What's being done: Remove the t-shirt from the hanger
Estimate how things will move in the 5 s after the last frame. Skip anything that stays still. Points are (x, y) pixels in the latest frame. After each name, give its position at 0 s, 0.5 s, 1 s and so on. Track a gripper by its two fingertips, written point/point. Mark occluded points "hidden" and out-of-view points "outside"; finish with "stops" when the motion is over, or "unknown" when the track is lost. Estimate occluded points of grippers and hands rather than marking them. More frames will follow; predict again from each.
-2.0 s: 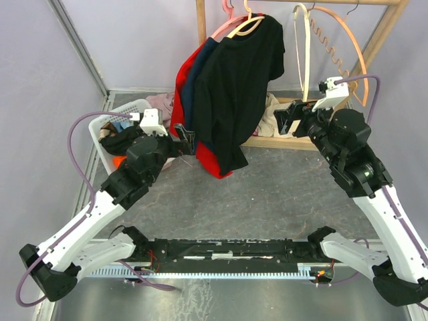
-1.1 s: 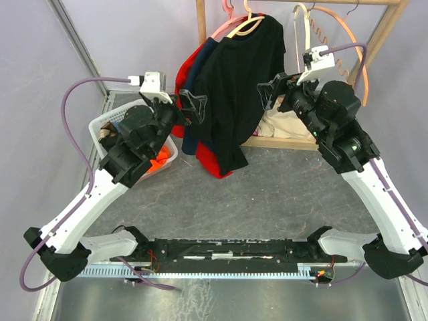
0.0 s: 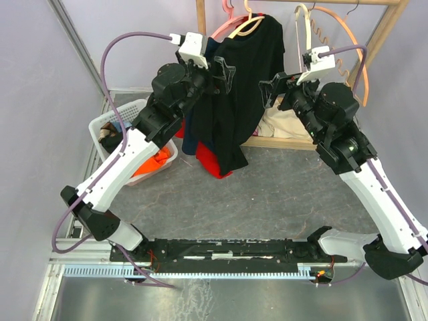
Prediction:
black t-shirt: (235, 87) (239, 88) (248, 91) (260, 96) (267, 100) (266, 100) (265, 100) (265, 100) (266, 100) (267, 100) (271, 100)
pale yellow hanger: (246, 26) (253, 26) (267, 28) (279, 30) (284, 31) stops
robot's left gripper: (211, 63)/(234, 68) (227, 68)/(234, 70) (249, 68)/(255, 70) (263, 72)/(273, 75) (279, 111)/(293, 121) (272, 109)/(287, 120) (271, 117)/(286, 128) (273, 117)/(287, 128) (274, 118)/(288, 130) (274, 118)/(288, 130) (249, 122)/(267, 132)
robot's right gripper: (262, 82)/(287, 77) (269, 82)/(294, 77) (283, 78)/(310, 76) (292, 63)/(322, 63) (286, 59)/(315, 61) (286, 52)/(315, 54) (274, 51)/(300, 52) (274, 51)/(298, 53) (276, 53)/(294, 55) (284, 54)/(289, 54) (287, 51)/(293, 51)

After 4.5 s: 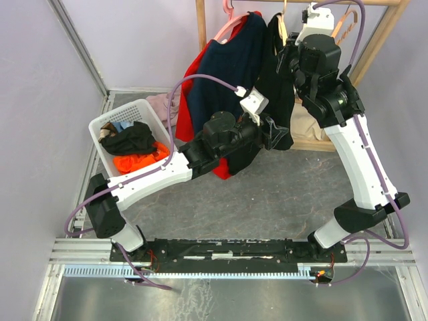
black t-shirt: (267, 100) (271, 100) (275, 99) (280, 100) (280, 97) (281, 98) (287, 108) (297, 111) (310, 102) (322, 95) (324, 99)
pale yellow hanger: (283, 30) (285, 30) (287, 29) (290, 30) (290, 28) (290, 30) (296, 47) (311, 50) (333, 36) (355, 22) (344, 29)
robot's left gripper: (274, 118)/(288, 129) (247, 121)/(265, 130) (234, 117)/(254, 124) (228, 114)/(250, 121) (226, 111)/(248, 118) (223, 109)/(245, 116) (232, 82)/(256, 89) (248, 75)/(271, 83) (248, 76)/(270, 84) (244, 76)/(265, 83) (239, 103)/(258, 110)
robot's right gripper: (284, 54)/(289, 54) (288, 50)/(293, 50) (289, 47)/(295, 47) (293, 49)/(299, 49) (294, 46)/(300, 46) (291, 46)/(297, 46) (305, 77)/(310, 76) (321, 87)/(327, 86) (346, 75)/(352, 74) (364, 63)/(371, 62) (355, 68)/(362, 67)

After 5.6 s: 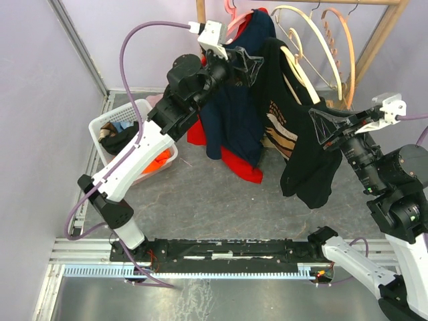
black t-shirt: (300, 126) (300, 126) (300, 126) (299, 126) (297, 128) (294, 130) (293, 130) (293, 131) (293, 133) (291, 134) (289, 136)
pale yellow hanger: (298, 72) (298, 72) (298, 73) (297, 74) (295, 75) (297, 76) (296, 76) (296, 77) (295, 79) (293, 81) (291, 82)
robot's left gripper: (241, 53)/(263, 59) (257, 62)/(278, 69) (264, 63)/(283, 71) (265, 59)/(284, 66) (279, 56)/(279, 56) (295, 73)/(295, 73) (281, 70)/(295, 80) (287, 59)/(303, 75) (296, 59)/(311, 75) (301, 59)/(304, 62) (298, 56)/(301, 58)
robot's right gripper: (312, 107)/(317, 105) (312, 108)/(318, 106) (312, 109)/(317, 107) (310, 109)/(316, 107) (307, 110)/(312, 108) (304, 108)/(308, 107) (303, 109)/(308, 108) (303, 111)/(308, 110) (299, 114)/(303, 113) (298, 115)/(302, 113) (293, 114)/(306, 110)

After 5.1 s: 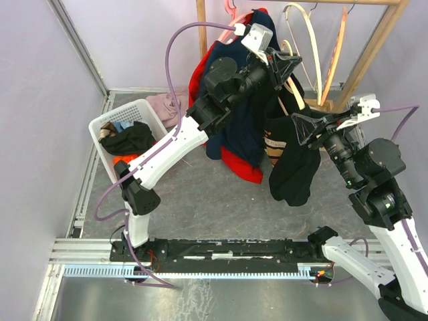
black t-shirt: (289, 136) (287, 135) (285, 135) (282, 136) (278, 137) (274, 138) (273, 142) (274, 146) (277, 150) stops
pale yellow hanger: (290, 82) (290, 83) (289, 85) (287, 87) (285, 91) (278, 95) (259, 99) (264, 111) (280, 131) (288, 137) (296, 139)
robot's left gripper: (297, 55)/(300, 57) (292, 48)/(295, 49) (290, 49)/(293, 50) (288, 46)/(291, 48) (283, 42)/(287, 43) (278, 38)/(282, 39) (276, 32)/(277, 33) (282, 60)/(283, 60) (295, 79)/(296, 79) (299, 89)/(300, 89) (302, 91)/(303, 91)
robot's right gripper: (293, 114)/(307, 110) (301, 127)/(318, 122) (309, 140)/(315, 138) (306, 155)/(317, 153) (304, 165)/(304, 165) (299, 171)/(299, 171) (294, 175)/(299, 175) (298, 149)/(311, 148) (292, 144)/(306, 140) (291, 149)/(304, 145) (291, 160)/(305, 156)

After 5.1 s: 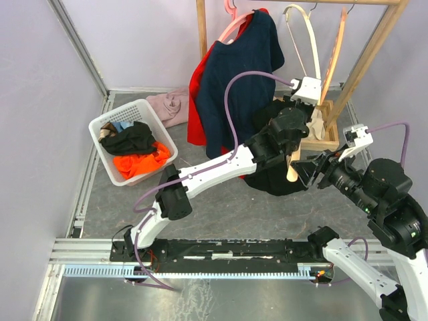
pale yellow hanger: (298, 139) (304, 144) (307, 148) (309, 148) (310, 148) (310, 148) (310, 146) (309, 141) (306, 134) (305, 124) (304, 110)
robot's left gripper: (304, 91)/(305, 91) (308, 94)/(308, 94) (311, 98)/(312, 98) (313, 102)/(314, 102) (314, 104)/(314, 105) (315, 105)/(316, 105) (306, 100)/(323, 106) (292, 92)/(316, 100) (272, 91)/(298, 100) (247, 93)/(270, 98) (249, 110)/(270, 116)
robot's right gripper: (291, 161)/(305, 157) (294, 164)/(309, 162) (304, 169)/(317, 168) (306, 166)/(317, 165) (306, 158)/(311, 158) (310, 158)/(313, 158) (312, 153)/(316, 153) (310, 150)/(313, 149) (310, 147)/(313, 146) (317, 145)/(321, 144) (319, 138)/(323, 137)

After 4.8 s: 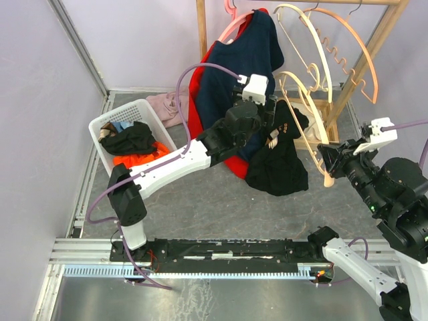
black t-shirt: (278, 154) (278, 154) (278, 154) (278, 154) (278, 154) (278, 154) (278, 154) (278, 154) (277, 157) (276, 161) (275, 166)
pale yellow hanger: (307, 118) (299, 93) (297, 68) (293, 52) (293, 45) (295, 42) (297, 45) (295, 48) (294, 49) (292, 50) (290, 51)
robot's left gripper: (250, 99)/(272, 104) (241, 122)/(261, 128) (237, 125)/(257, 131) (237, 125)/(257, 131) (237, 125)/(256, 131) (237, 127)/(257, 134) (242, 129)/(262, 137) (258, 127)/(279, 137) (269, 130)/(290, 141) (272, 132)/(290, 141) (271, 152)/(271, 152)
robot's right gripper: (321, 143)/(325, 142) (310, 119)/(313, 118) (306, 94)/(310, 94) (301, 78)/(305, 78) (298, 67)/(302, 67) (298, 61)/(302, 60) (296, 63)/(305, 63) (316, 65)/(336, 65) (337, 83)/(359, 84) (339, 93)/(362, 94) (339, 94)/(362, 95)

